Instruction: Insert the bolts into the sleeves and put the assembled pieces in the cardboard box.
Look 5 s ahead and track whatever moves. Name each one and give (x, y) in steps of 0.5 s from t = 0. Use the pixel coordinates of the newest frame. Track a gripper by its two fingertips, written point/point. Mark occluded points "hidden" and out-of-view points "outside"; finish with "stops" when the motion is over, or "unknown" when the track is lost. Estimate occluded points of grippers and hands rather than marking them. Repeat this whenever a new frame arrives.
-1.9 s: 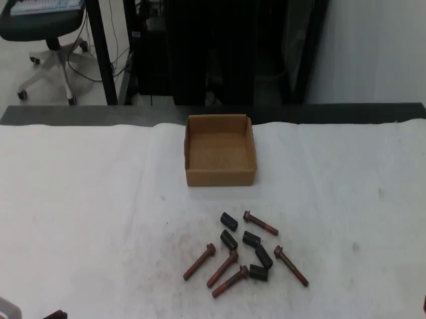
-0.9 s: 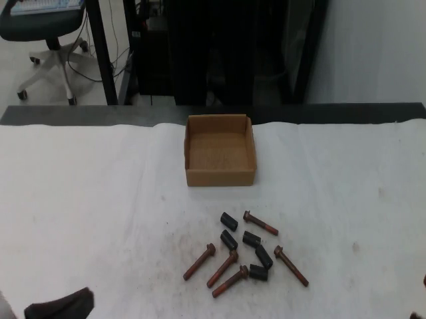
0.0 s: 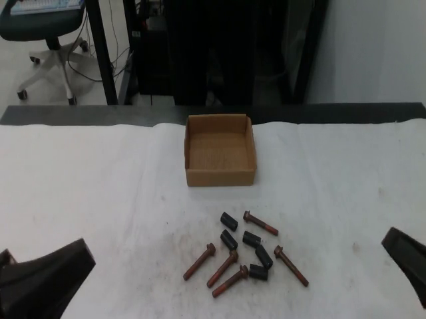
rusty bolt: (200, 261) (200, 261) (200, 261) (200, 261) (200, 261) (200, 261) (200, 261) (200, 261) (201, 262) (194, 215) (180, 135)
left gripper: (83, 241)/(94, 263) (100, 104)/(105, 122) (177, 213)/(182, 219) (197, 253)/(221, 258) (194, 263)/(220, 273) (193, 271)/(220, 285) (197, 271)/(223, 285) (198, 272)/(224, 286) (202, 267)/(217, 275) (196, 210)/(203, 215) (182, 120)/(189, 128)
right gripper: (383, 243)/(392, 229) (383, 166)/(383, 150) (363, 177)/(363, 163) (363, 181)/(362, 165) (361, 184)/(360, 168) (359, 186)/(357, 171) (359, 186)/(357, 171) (359, 186)/(357, 171) (359, 186)/(357, 171) (344, 182)/(342, 167) (318, 176)/(317, 161)

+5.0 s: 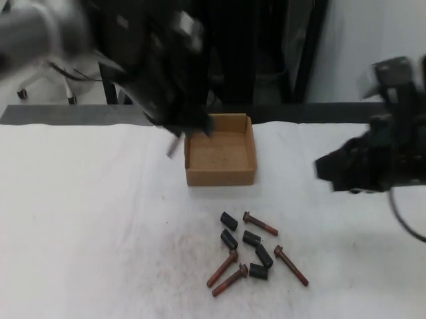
rusty bolt: (180, 135) (146, 84) (144, 100) (143, 104) (143, 105) (143, 105) (143, 105) (143, 105) hidden hidden hidden
left gripper: (182, 120)/(189, 128) (152, 61)/(152, 70) (150, 80)/(150, 90) (149, 83)/(149, 94) (149, 84)/(149, 95) (149, 84)/(149, 95) (149, 84)/(149, 95) (149, 84)/(149, 95) outside outside outside
right gripper: (318, 176)/(317, 161) (242, 179)/(246, 167) (224, 231)/(229, 217) (223, 236)/(229, 217) (223, 243)/(230, 218) (223, 246)/(231, 220) (223, 242)/(230, 221) (222, 239)/(229, 222) (245, 157)/(250, 143) (285, 23)/(285, 9) (266, 25)/(267, 11)

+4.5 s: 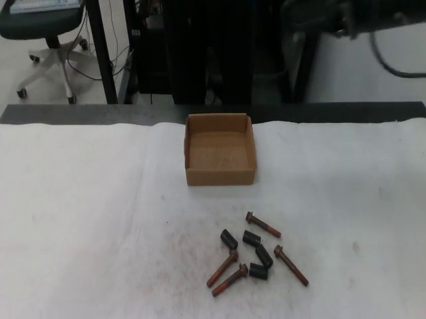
rusty bolt: hidden hidden hidden hidden hidden (234, 2) (235, 2) (235, 7) (235, 39) (254, 83) (242, 118)
black sleeve: hidden hidden hidden (236, 9) (235, 16) (234, 20) (235, 20) (236, 21) hidden (260, 93) (241, 112)
right gripper: (285, 23)/(285, 9) (266, 25)/(267, 11) (248, 26)/(249, 12) (230, 28)/(231, 13) (227, 36)/(229, 20) (225, 40)/(227, 24) (226, 40)/(228, 24) (227, 41)/(228, 25) (228, 38)/(229, 23) (247, 84)/(249, 70) (234, 119)/(242, 108)

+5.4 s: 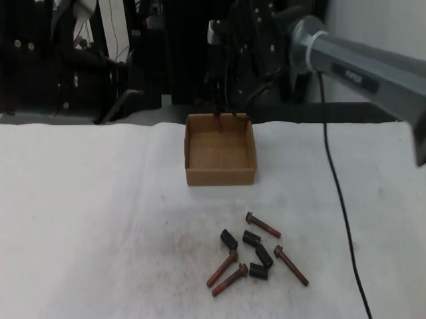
rusty bolt: (216, 112) (218, 129) (220, 147) hidden hidden hidden hidden hidden hidden hidden hidden
black sleeve: (216, 106) (217, 125) (219, 144) hidden hidden hidden hidden hidden hidden hidden hidden
left gripper: (156, 90)/(156, 106) (163, 102)/(165, 120) (170, 115)/(174, 134) (191, 150)/(201, 169) (220, 199)/(239, 217) (242, 242)/(269, 258) (236, 253)/(264, 268) (232, 262)/(260, 276) (229, 267)/(256, 282) (223, 267)/(248, 282) (223, 267)/(246, 281)
right gripper: (211, 108)/(220, 102) (227, 95)/(240, 88) (244, 82)/(261, 75) (287, 102)/(301, 92) (349, 144)/(354, 129) (398, 177)/(397, 159) (398, 176)/(397, 158) (397, 175)/(397, 158) (397, 175)/(397, 158) (394, 178)/(393, 160) (393, 179)/(391, 161)

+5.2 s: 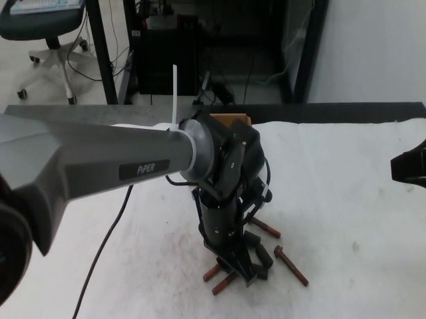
rusty bolt: (221, 266) (222, 265) (215, 203) (173, 109) (151, 113) (130, 118) (113, 122) stops
black sleeve: hidden hidden (228, 237) (228, 237) (228, 237) (228, 237) (227, 237) (226, 237) (226, 239) (228, 245) (231, 250)
left gripper: (224, 266)/(246, 280) (226, 262)/(237, 269) (220, 196)/(229, 204) (178, 91)/(182, 103) (157, 98)/(159, 110) (135, 104)/(136, 117) (118, 110)/(118, 123) stops
right gripper: (393, 179)/(391, 161) (393, 179)/(391, 161) (383, 180)/(382, 163) (336, 190)/(335, 174) (293, 209)/(300, 196) (251, 227)/(265, 217) (215, 241)/(236, 233) (206, 242)/(232, 231) (207, 247)/(232, 234) (213, 259)/(235, 242) (218, 263)/(236, 247)

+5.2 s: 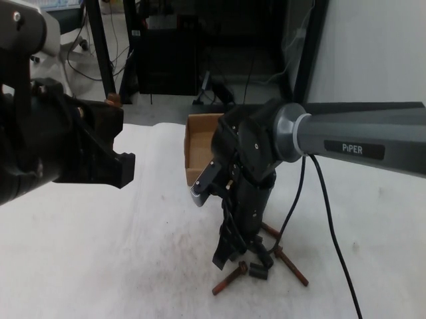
rusty bolt: (113, 122) (113, 122) (114, 105) (163, 10) hidden hidden hidden hidden hidden hidden hidden
black sleeve: (232, 251) (230, 247) (222, 213) (224, 38) (231, 52) (202, 23) (196, 11) (195, 12) (194, 20) (195, 27) (196, 31)
left gripper: (118, 110)/(118, 123) (118, 110)/(118, 123) (121, 91)/(121, 105) outside outside outside outside outside outside outside outside
right gripper: (220, 265)/(237, 249) (219, 259)/(232, 246) (214, 219)/(225, 210) (219, 56)/(220, 41) (225, 74)/(226, 57) (194, 50)/(195, 31) (188, 36)/(189, 18) (187, 34)/(188, 16) (187, 43)/(188, 24) (187, 52)/(189, 34) (188, 58)/(189, 40)

